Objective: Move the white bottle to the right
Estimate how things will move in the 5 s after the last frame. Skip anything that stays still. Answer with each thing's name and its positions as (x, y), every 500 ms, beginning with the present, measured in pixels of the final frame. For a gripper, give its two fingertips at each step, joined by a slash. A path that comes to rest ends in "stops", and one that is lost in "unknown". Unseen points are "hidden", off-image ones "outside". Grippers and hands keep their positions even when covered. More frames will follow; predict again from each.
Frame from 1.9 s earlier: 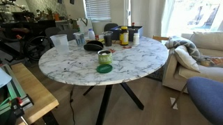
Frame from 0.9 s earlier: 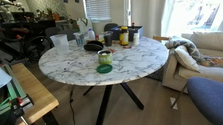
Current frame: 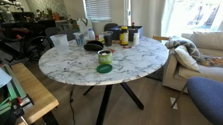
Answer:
gripper: outside/(99, 0) outside outside outside/(127, 2) outside/(134, 3) outside/(135, 3) (150, 8)/(136, 10) (145, 15)/(132, 16) (144, 16)/(132, 17) (144, 15)/(132, 17) (144, 20)/(132, 22)

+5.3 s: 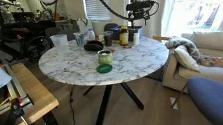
white pill bottle: (136, 39) (136, 39) (136, 39) (136, 39) (136, 39) (136, 39) (136, 39) (136, 39) (136, 39) (137, 38) (141, 32)
gripper: (145, 25)/(134, 27) (144, 26)/(133, 27) (145, 27)/(134, 28) (146, 27)/(136, 30) (146, 27)/(136, 30) (141, 31)/(131, 32) (139, 31)/(130, 32) (141, 32)/(131, 33) (140, 34)/(133, 34) (139, 35)/(134, 35) (143, 27)/(138, 28)

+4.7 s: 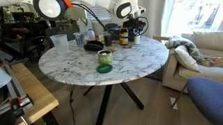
white pill bottle: (137, 38) (143, 29) (150, 24) (153, 22) (145, 26) (139, 29) (133, 25) (126, 21) (122, 18) (124, 19) (127, 21)
gripper: (139, 34)/(134, 34) (145, 24)/(139, 25) (153, 14)/(147, 17) (156, 15)/(149, 17) (148, 20)/(141, 21) (144, 23)/(137, 23) (137, 23)/(131, 23) (126, 15)/(121, 14) (122, 11)/(118, 10) (118, 11)/(114, 11) (131, 14)/(127, 14)

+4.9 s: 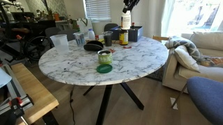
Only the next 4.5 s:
white pill bottle: (126, 20) (135, 27) (140, 34) (144, 41) (147, 47) (148, 51) (149, 54) (148, 56) (148, 57) (147, 58)
gripper: (129, 13)/(125, 13) (138, 18)/(133, 18) (140, 20)/(134, 21) (147, 31)/(141, 32) (151, 39)/(145, 41) (153, 44)/(146, 46) (153, 47)/(146, 49) (153, 49)/(146, 50) (153, 49)/(145, 51) (157, 32)/(144, 35)

